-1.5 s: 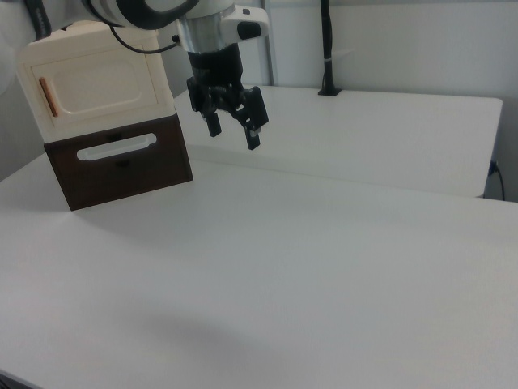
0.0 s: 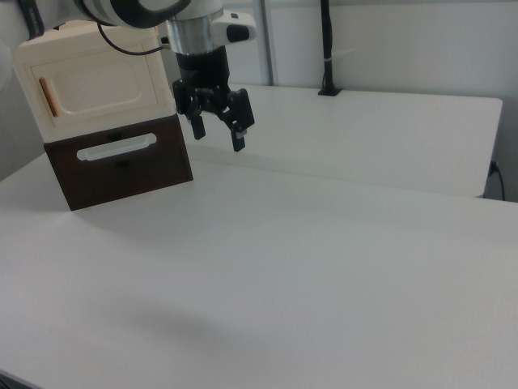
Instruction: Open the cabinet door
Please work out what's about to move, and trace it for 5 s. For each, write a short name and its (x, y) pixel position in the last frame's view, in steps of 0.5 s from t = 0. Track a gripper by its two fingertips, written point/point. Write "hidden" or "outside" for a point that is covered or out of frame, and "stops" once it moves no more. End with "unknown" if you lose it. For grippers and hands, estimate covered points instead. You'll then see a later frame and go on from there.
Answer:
gripper: (239, 149)/(203, 139) (234, 149)/(198, 138) (236, 156)/(200, 145) (226, 151)/(183, 145) (134, 120)/(92, 122) (94, 94)/(56, 100) (73, 93)/(35, 99) (75, 91)/(40, 97) (71, 94)/(47, 98) (58, 92)/(37, 96) (55, 87)/(37, 91)

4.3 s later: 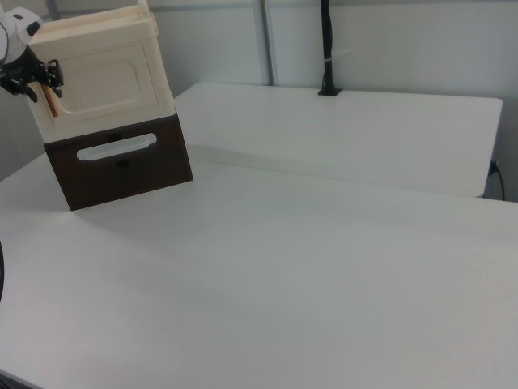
cream cabinet door with orange handle: (97, 85) (97, 85) (97, 85) (97, 85) (97, 85) (97, 85) (101, 88) (105, 92) (110, 95) (118, 96) (121, 97)
gripper: (61, 94)/(38, 99) (56, 86)/(38, 90) (50, 91)/(34, 94) (50, 91)/(40, 93) (50, 91)/(45, 92) (50, 91)/(45, 92) (51, 98)/(46, 99) (79, 115)/(51, 118) (136, 122)/(100, 122) (182, 138)/(149, 134) (204, 149)/(172, 142)

